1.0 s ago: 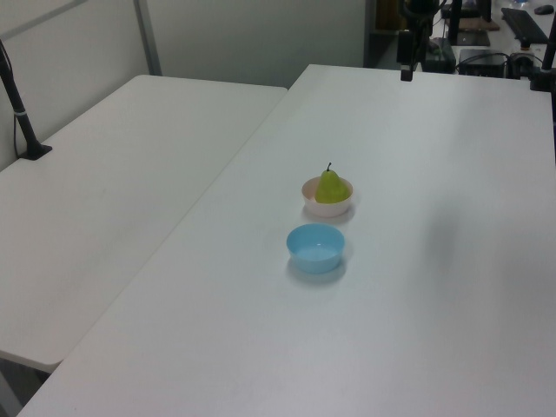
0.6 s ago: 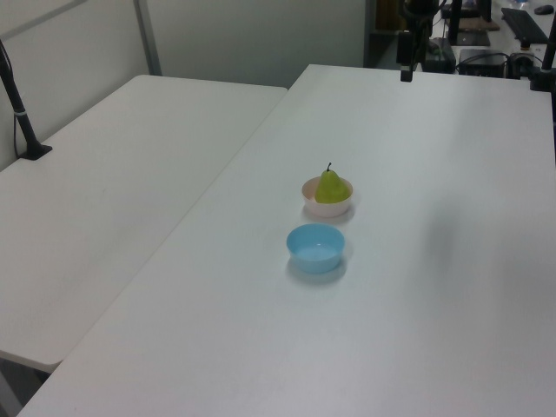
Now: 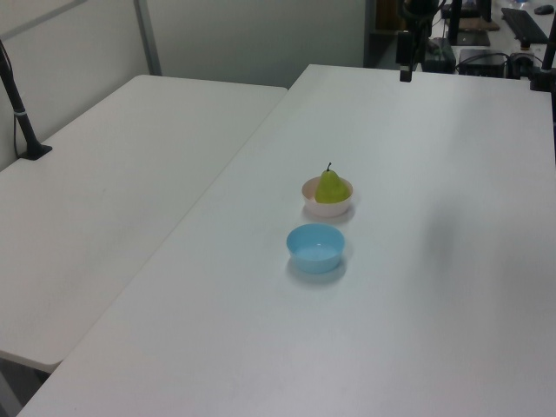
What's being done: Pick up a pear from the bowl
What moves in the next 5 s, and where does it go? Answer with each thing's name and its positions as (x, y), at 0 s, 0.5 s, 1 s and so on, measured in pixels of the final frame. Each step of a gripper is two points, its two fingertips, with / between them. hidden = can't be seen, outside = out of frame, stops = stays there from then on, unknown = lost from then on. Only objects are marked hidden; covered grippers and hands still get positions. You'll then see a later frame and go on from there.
green pear: (331, 189) (331, 189) (331, 189) (331, 189) (331, 189) (330, 190) (328, 188) (328, 163) (338, 139) (346, 134) (350, 139)
gripper: (417, 64)/(404, 81) (387, 83)/(376, 101) (357, 130)/(348, 150) (340, 161)/(332, 181) (335, 177)/(327, 196) (335, 187)/(328, 205) (333, 189)/(328, 204) (330, 159)/(324, 173) (341, 134)/(333, 147) (351, 128)/(343, 140) (356, 138)/(348, 152)

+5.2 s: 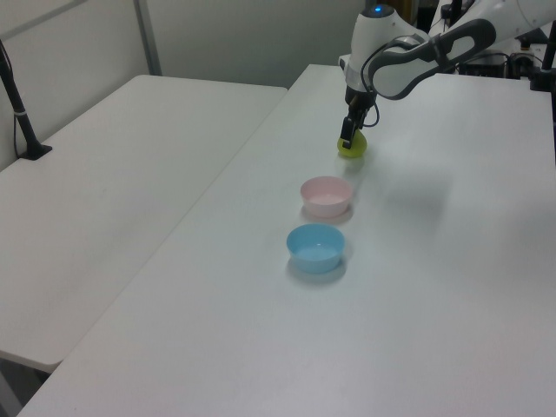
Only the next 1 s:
gripper: (358, 130)/(346, 148) (359, 114)/(348, 133) (375, 89)/(363, 110)

